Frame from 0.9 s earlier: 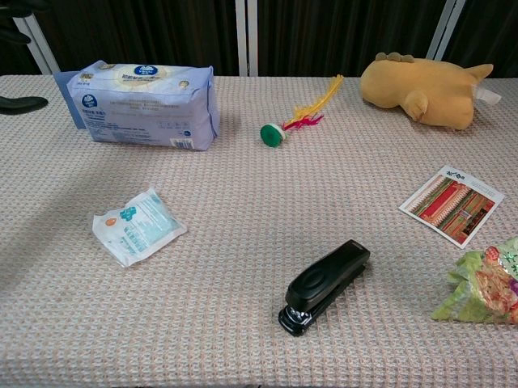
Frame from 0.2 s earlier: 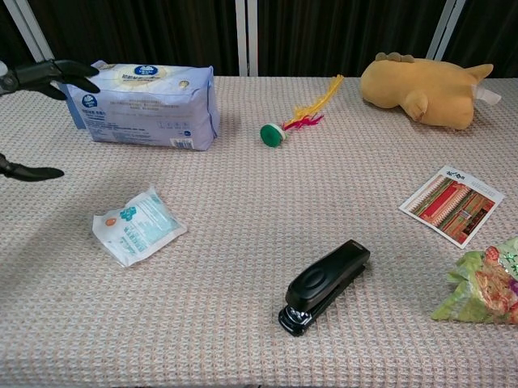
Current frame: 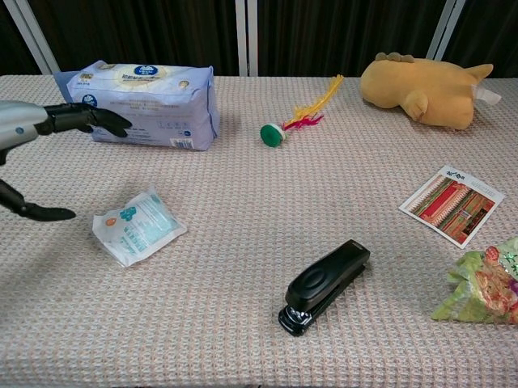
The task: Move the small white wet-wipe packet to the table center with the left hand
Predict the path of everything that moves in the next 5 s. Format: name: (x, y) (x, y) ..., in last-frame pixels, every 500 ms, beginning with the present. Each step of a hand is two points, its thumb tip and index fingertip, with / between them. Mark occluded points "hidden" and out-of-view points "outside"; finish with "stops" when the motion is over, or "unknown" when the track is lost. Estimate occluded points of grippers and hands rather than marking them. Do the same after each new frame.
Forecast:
small white wet-wipe packet: (138, 228) (138, 228) (139, 228) (126, 228) (124, 211) (183, 159) (269, 130) (312, 143) (317, 160) (311, 165) (307, 168)
left robot hand: (75, 214)/(127, 136) (103, 254)/(164, 184) (114, 259)/(179, 204) (102, 252)/(158, 218) (105, 231)/(152, 200) (178, 177)/(210, 148) (274, 147)/(293, 122) (317, 157)/(337, 123) (318, 166)/(362, 89) outside outside

